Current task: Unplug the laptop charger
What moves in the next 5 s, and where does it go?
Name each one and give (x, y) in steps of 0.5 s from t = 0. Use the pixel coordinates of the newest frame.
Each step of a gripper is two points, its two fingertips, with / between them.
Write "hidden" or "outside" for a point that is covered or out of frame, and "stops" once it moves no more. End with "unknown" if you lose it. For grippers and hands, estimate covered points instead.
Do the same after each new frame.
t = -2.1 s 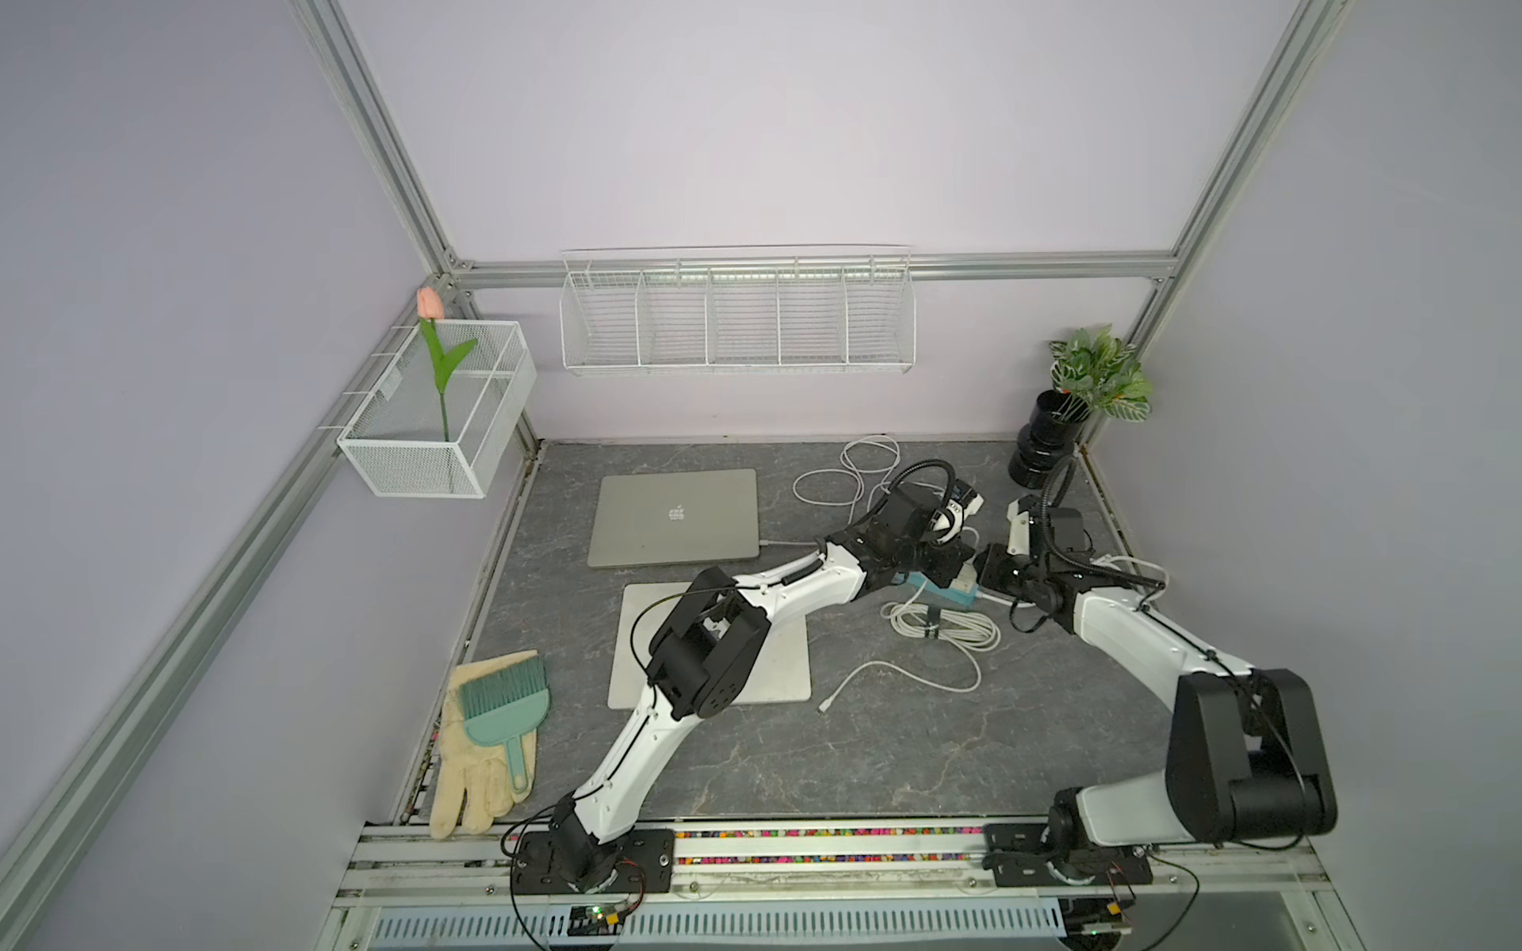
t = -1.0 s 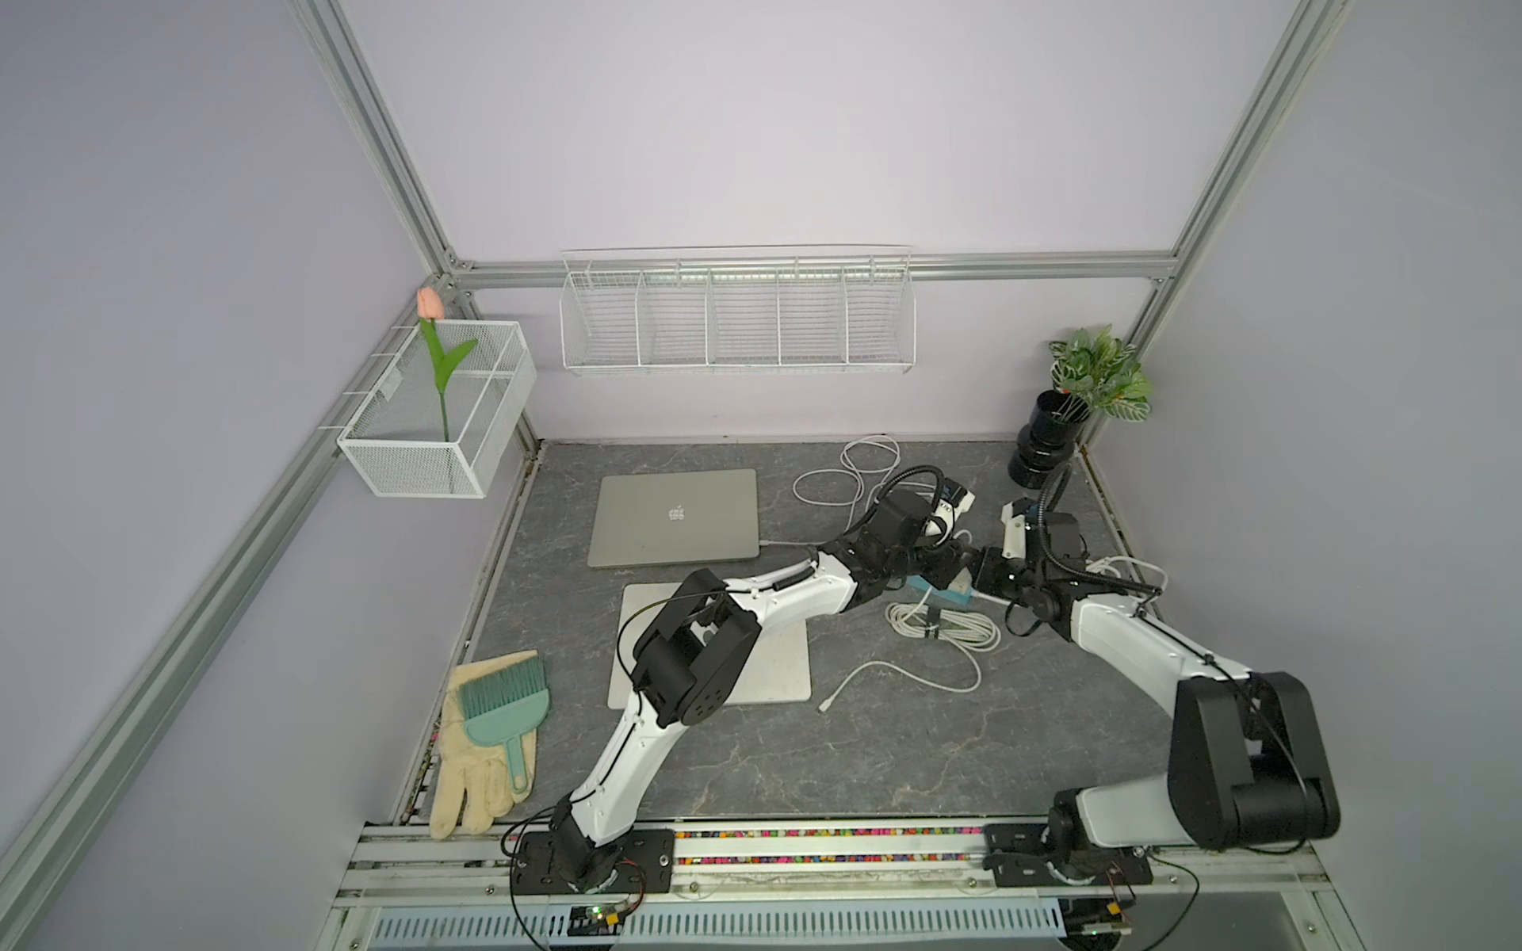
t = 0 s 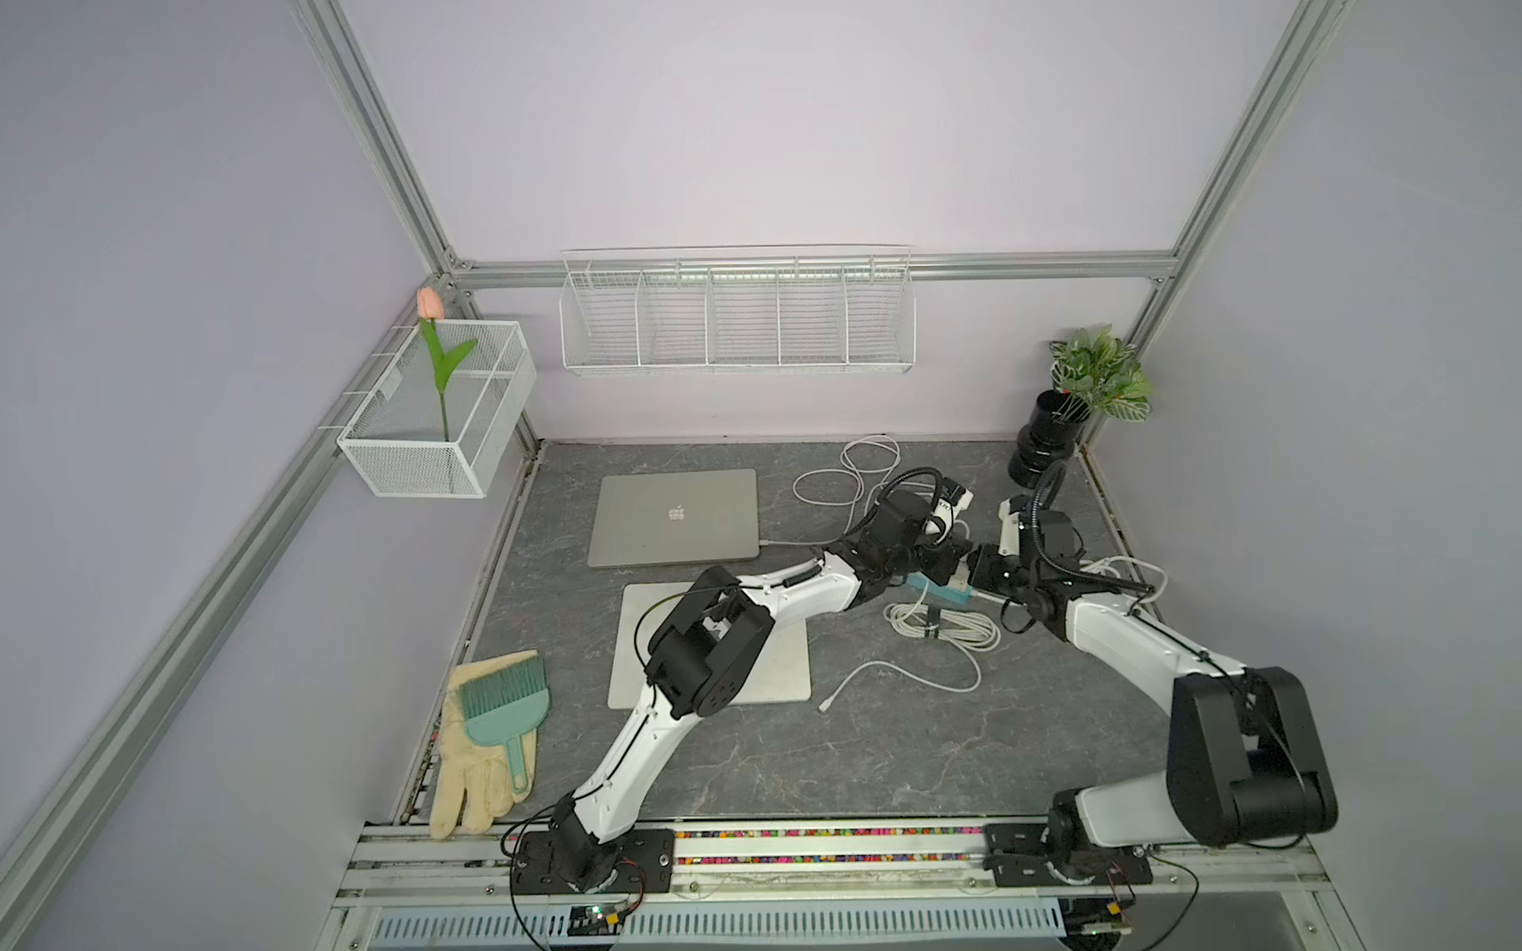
robot's right gripper: (967, 560)/(976, 563) (966, 562)/(972, 564) (964, 561)/(969, 562) (960, 559)/(966, 561) (955, 559)/(960, 561) (949, 563)/(954, 564) (941, 581)/(954, 584) (963, 591)/(984, 599) (954, 569)/(975, 580) stops

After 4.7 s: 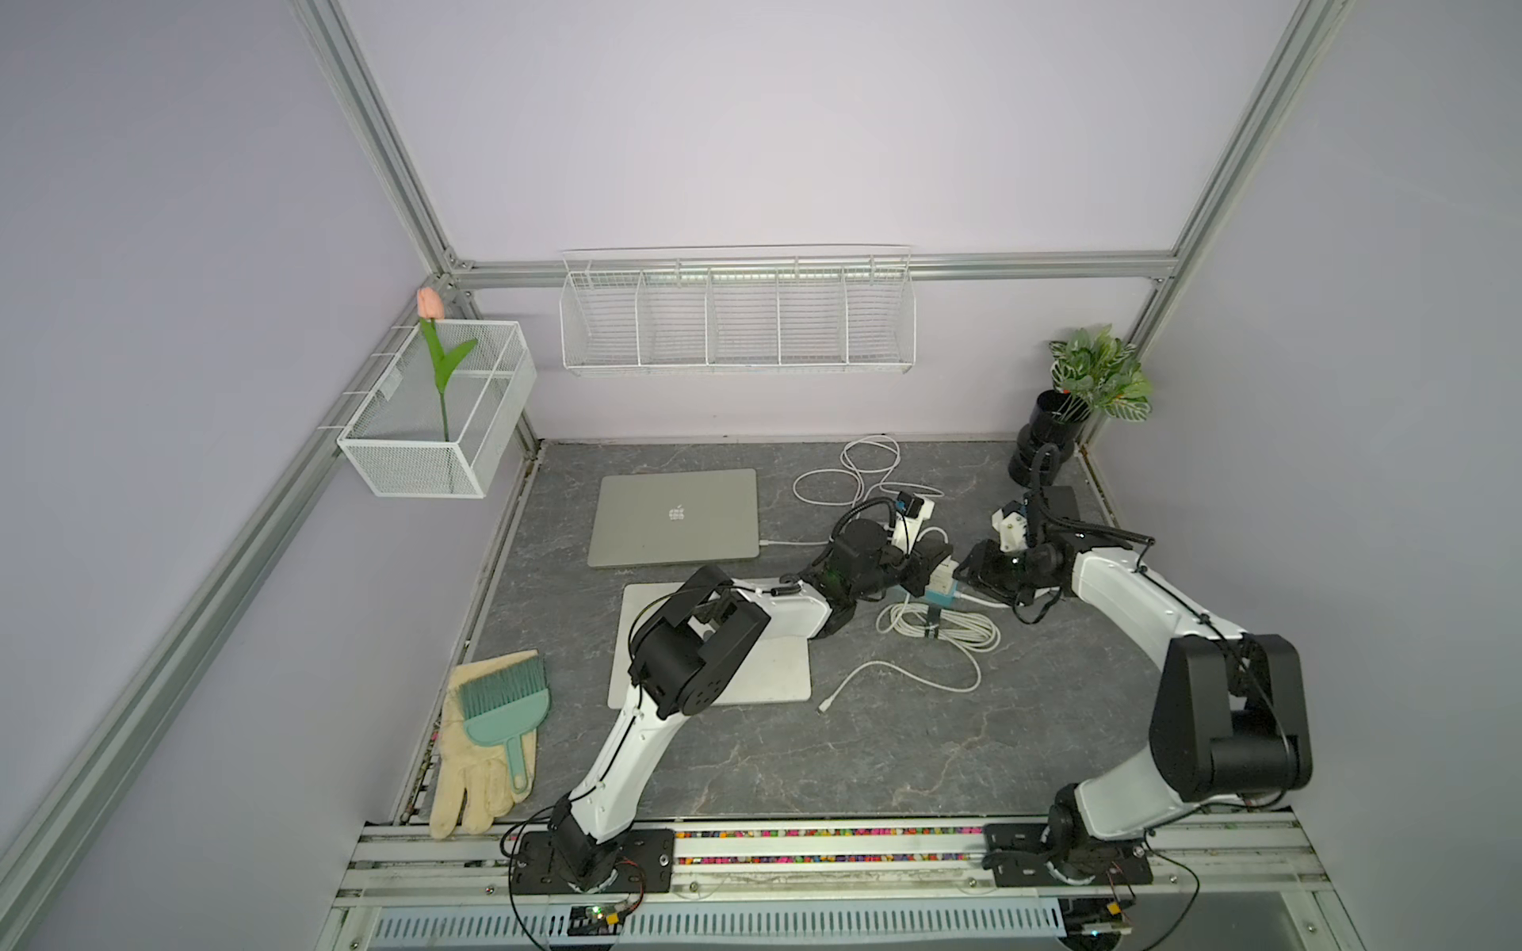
large white charger brick: (942, 575) (942, 577) (941, 579) (939, 580) (939, 580) (935, 580) (930, 578) (928, 584) (928, 579) (933, 574) (909, 599)
robot's left gripper: (949, 548)/(951, 550) (949, 548)/(951, 550) (948, 551)/(950, 552) (946, 551)/(948, 553) (946, 549)/(948, 551) (948, 539)/(949, 540) (937, 500)/(939, 502) (901, 630)/(903, 632) (892, 588)/(921, 626) (845, 558)/(879, 582) (833, 558)/(867, 579)
robot's right gripper: (955, 575)/(975, 585) (955, 566)/(976, 577) (950, 571)/(973, 579) (949, 574)/(970, 578) (948, 564)/(968, 566) (958, 629)/(980, 629) (964, 582)/(1001, 584) (925, 567)/(958, 557) (918, 581)/(940, 569) (927, 574)/(938, 566) (940, 541)/(953, 533)

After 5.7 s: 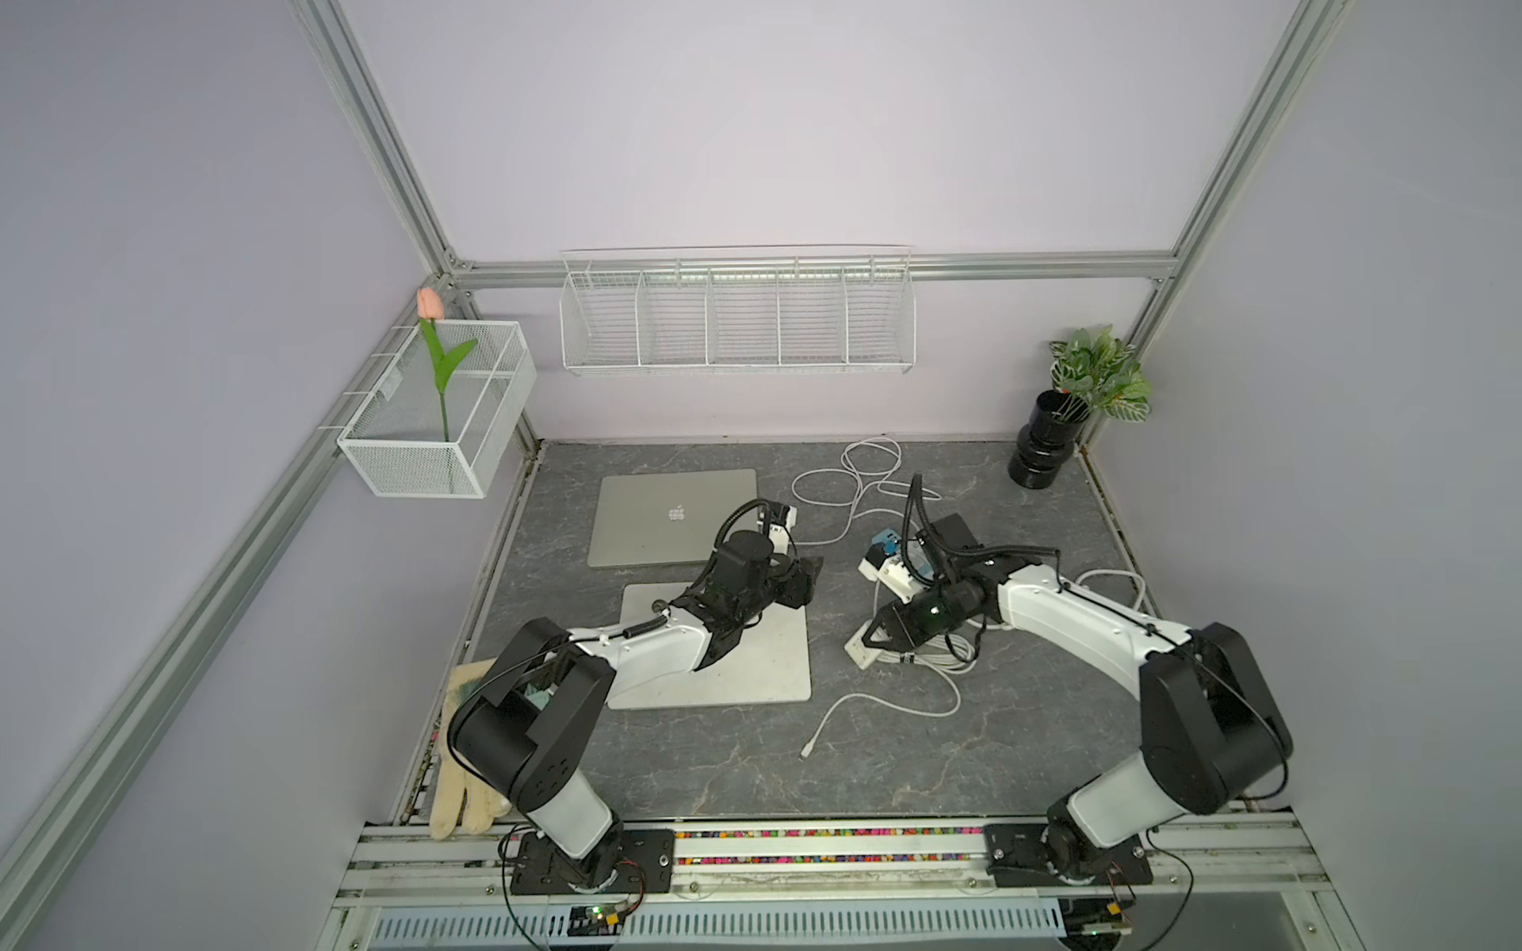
blue power strip: (911, 568) (911, 568) (911, 568) (910, 568) (912, 563) (929, 538) (935, 530) (937, 530) hidden hidden hidden
small white charger brick: hidden hidden (916, 549) (915, 549) (917, 544) (936, 520) stops
thick white power cord: (1070, 611) (1070, 611) (1070, 611) (1070, 611) (1071, 610) (1079, 604) (1094, 594) stops
robot's left gripper: (785, 550)/(820, 560) (776, 537)/(813, 547) (770, 500)/(807, 506) (771, 510)/(808, 518) (775, 515)/(811, 524) (775, 519)/(812, 527) (733, 509)/(772, 509) (651, 501)/(696, 488) (695, 521)/(744, 515) (705, 537)/(753, 531) (709, 539)/(757, 535)
robot's right gripper: (865, 642)/(875, 637) (834, 629)/(862, 609) (954, 495)/(992, 495) (941, 575)/(979, 574) (928, 592)/(967, 587) (947, 569)/(989, 564) (957, 529)/(1002, 525) (817, 508)/(839, 482) (795, 535)/(805, 504) (797, 548)/(802, 523) (800, 538)/(800, 534)

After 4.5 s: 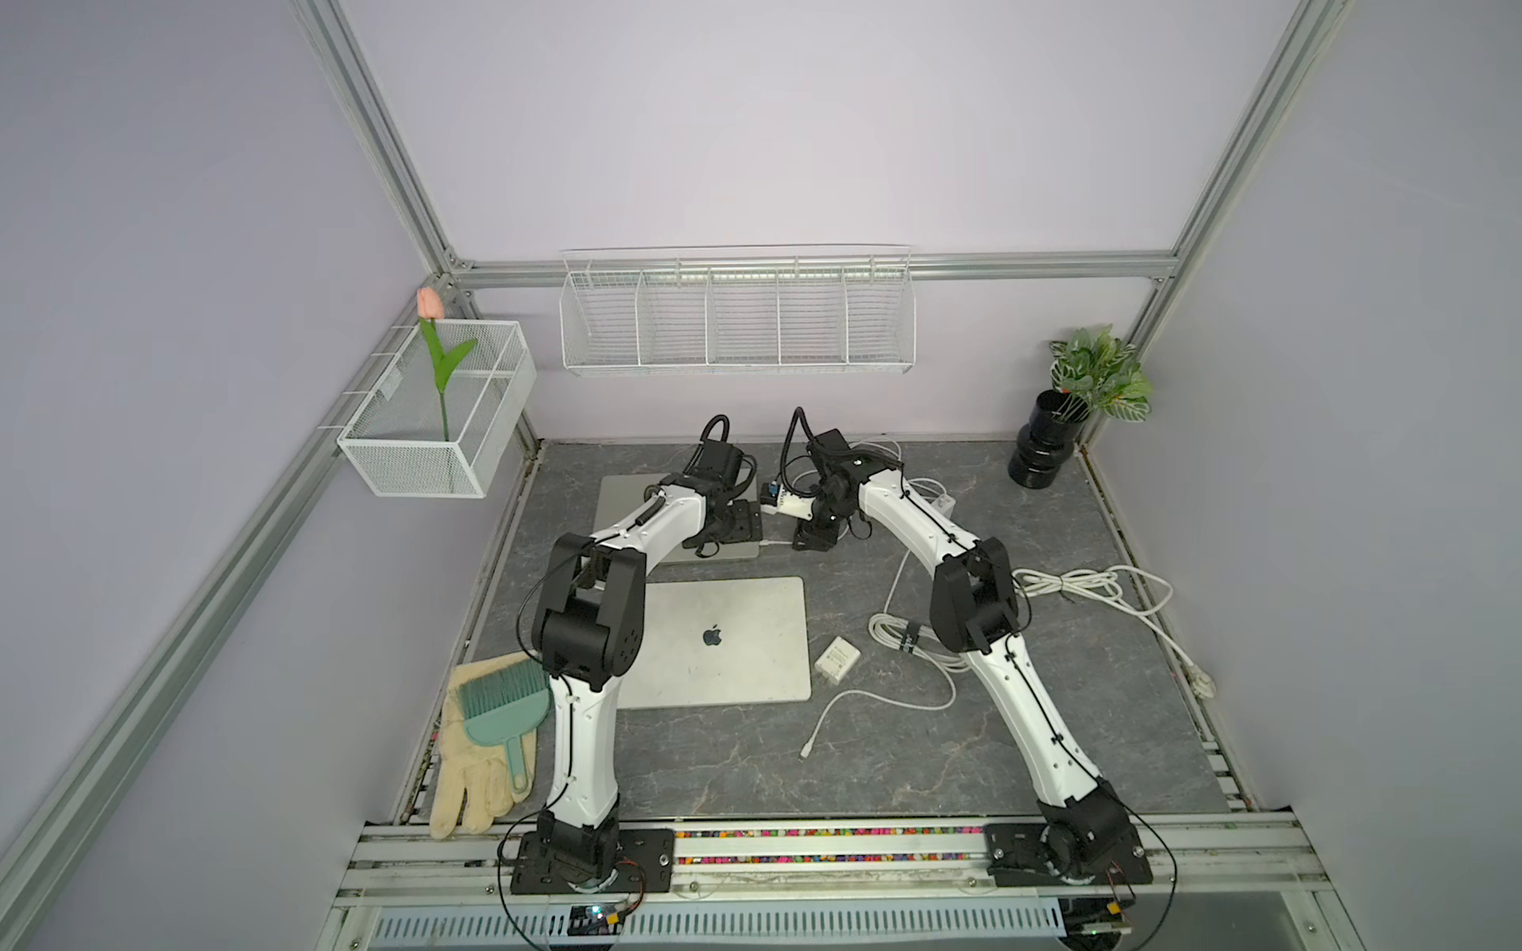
robot's left gripper: (705, 537)/(753, 531) (709, 539)/(757, 535) (712, 534)/(759, 530) (704, 543)/(752, 538) (737, 456)/(780, 452) (875, 447)/(913, 461) (892, 449)/(930, 468) (905, 474)/(938, 493) (921, 480)/(946, 499) (935, 489)/(937, 490) (934, 494)/(935, 495)
robot's right gripper: (797, 548)/(802, 523) (800, 538)/(800, 534) (821, 545)/(822, 543) (824, 540)/(833, 514) (886, 452)/(916, 434) (959, 471)/(990, 473) (957, 496)/(987, 500) (950, 510)/(977, 518) stops

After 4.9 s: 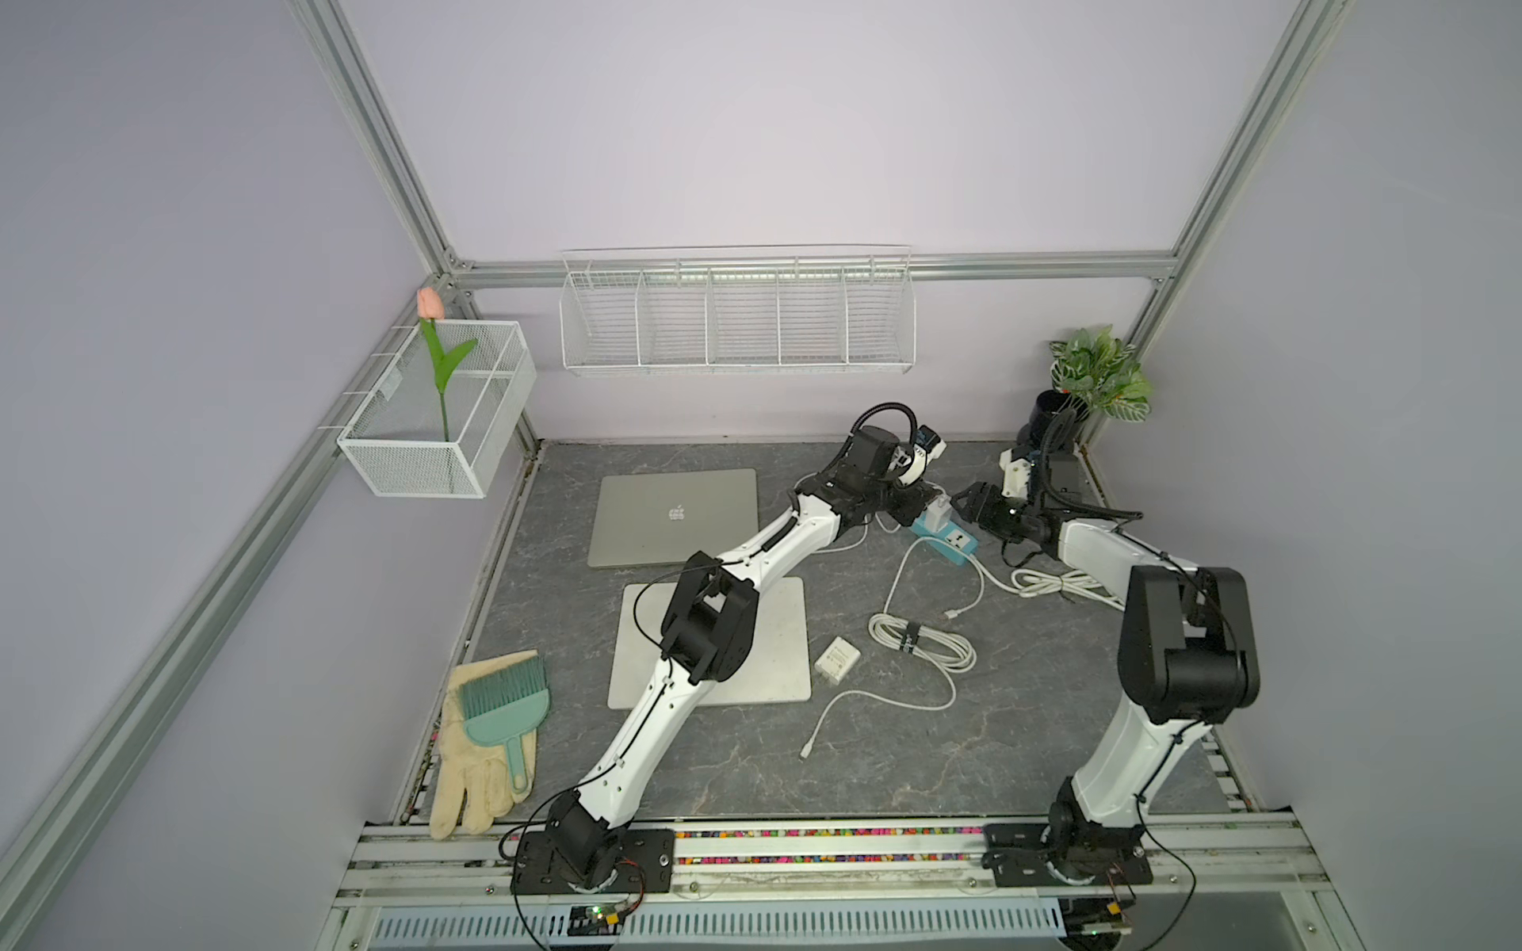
robot's left gripper: (935, 493)/(936, 494) (934, 493)/(936, 495) (934, 493)/(936, 495) (935, 492)/(936, 494) (938, 490)/(939, 491) (939, 488)/(941, 489) (947, 472)/(948, 473) (927, 435)/(928, 437) (833, 449)/(847, 453) (795, 466)/(834, 474) (785, 484)/(826, 491)
robot's right gripper: (952, 499)/(976, 512) (955, 488)/(978, 502) (945, 498)/(967, 512) (946, 500)/(970, 510) (946, 501)/(970, 509) (946, 502)/(970, 510) (946, 504)/(969, 511) (946, 504)/(970, 512) (945, 525)/(974, 533) (930, 495)/(964, 503) (918, 508)/(947, 514)

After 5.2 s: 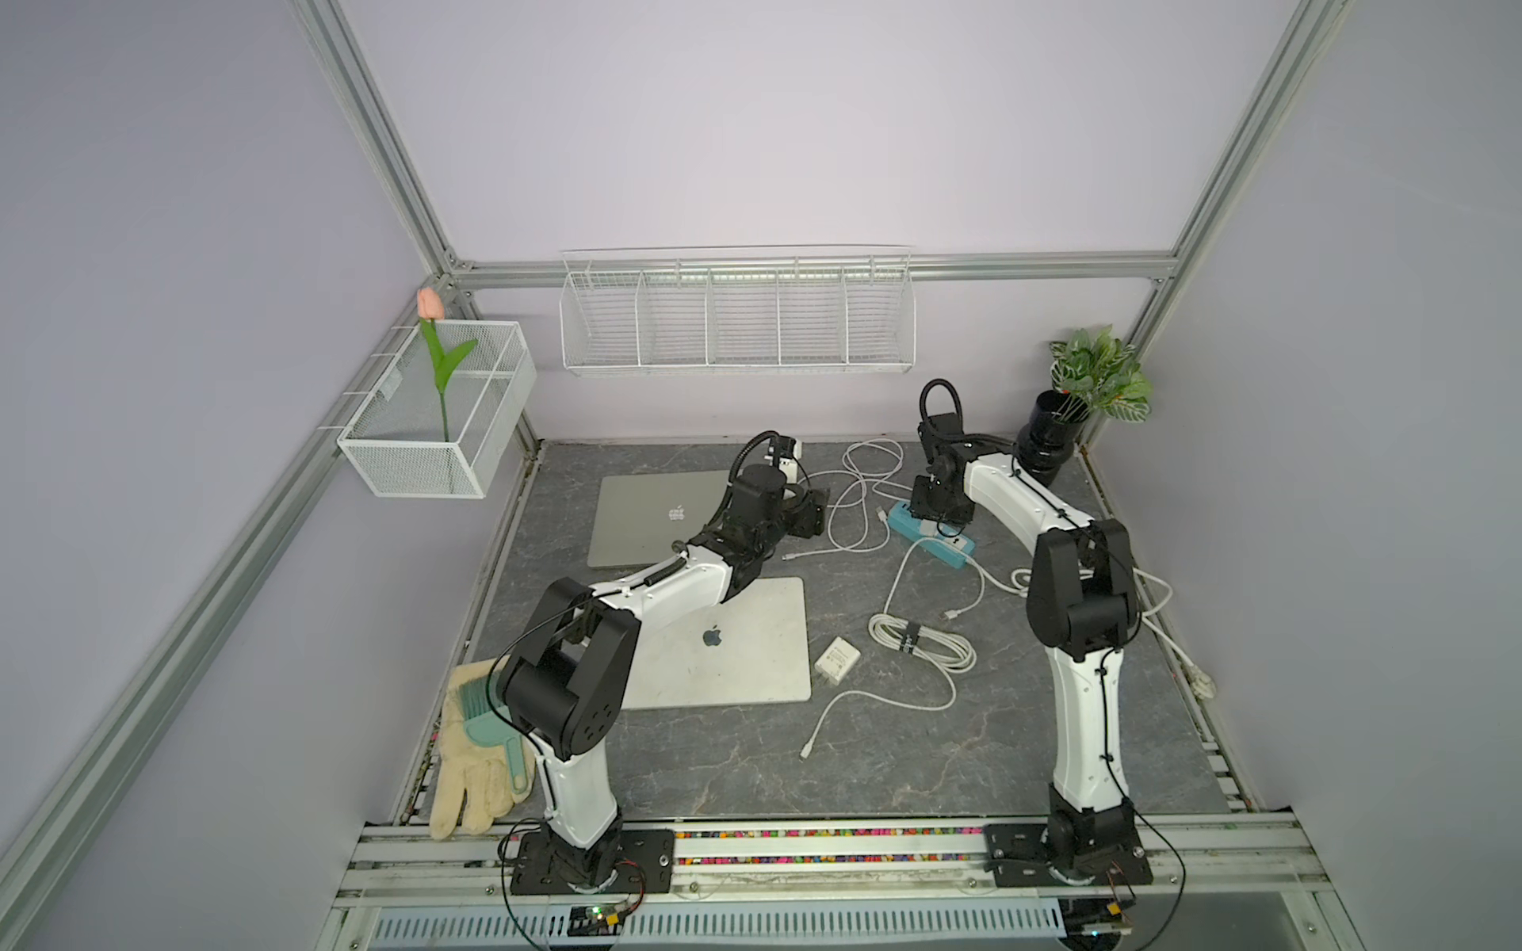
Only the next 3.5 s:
robot's left gripper: (786, 484)/(827, 491) (790, 490)/(831, 497) (791, 493)/(831, 501) (784, 493)/(826, 500) (766, 485)/(811, 490) (623, 522)/(679, 510) (554, 594)/(612, 575) (573, 587)/(631, 574)
robot's right gripper: (922, 512)/(947, 517) (924, 516)/(942, 519) (937, 491)/(955, 495) (925, 487)/(949, 491) (937, 488)/(964, 494) (976, 533)/(1024, 542) (997, 594)/(1056, 599) (985, 576)/(1035, 575)

